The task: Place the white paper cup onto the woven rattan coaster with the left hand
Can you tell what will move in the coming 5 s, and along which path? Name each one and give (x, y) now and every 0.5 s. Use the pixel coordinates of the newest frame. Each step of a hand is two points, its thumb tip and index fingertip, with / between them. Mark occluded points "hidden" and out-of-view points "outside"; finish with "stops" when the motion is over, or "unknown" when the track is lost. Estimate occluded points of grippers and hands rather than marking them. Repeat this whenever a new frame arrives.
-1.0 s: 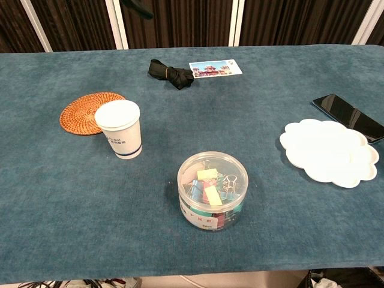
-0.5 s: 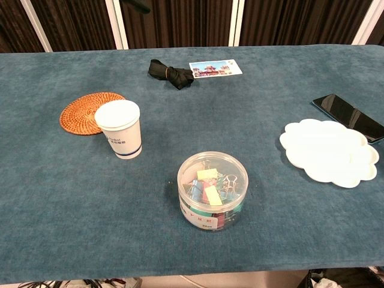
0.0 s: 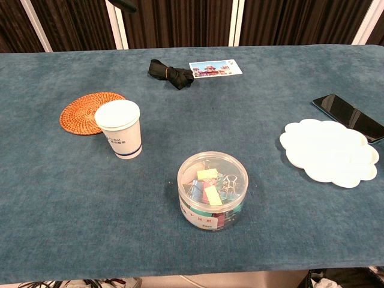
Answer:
white paper cup: (120, 128) (120, 128) (120, 128) (120, 128) (120, 128) (120, 128) (120, 128) (120, 128) (120, 125) (109, 103) (88, 78)
five-fingered robot hand: (134, 10)/(155, 0) (118, 7)/(139, 0) (40, 19)/(66, 0) (27, 114)/(58, 63) (53, 143)/(83, 87) (83, 145)/(109, 91) (102, 148)/(125, 99) (114, 145)/(136, 104) (118, 138)/(135, 102) (110, 115)/(116, 77) (90, 89)/(90, 51)

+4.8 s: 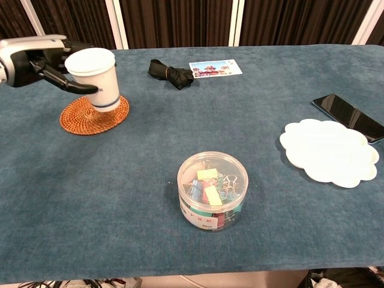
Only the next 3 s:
white paper cup: (95, 78) (77, 77) (78, 84) (85, 91) stops
five-fingered robot hand: (97, 89)/(98, 50) (79, 87)/(78, 53) (81, 93)/(79, 62) (79, 101)/(86, 63) (37, 86)/(52, 44) (0, 69)/(18, 28) outside

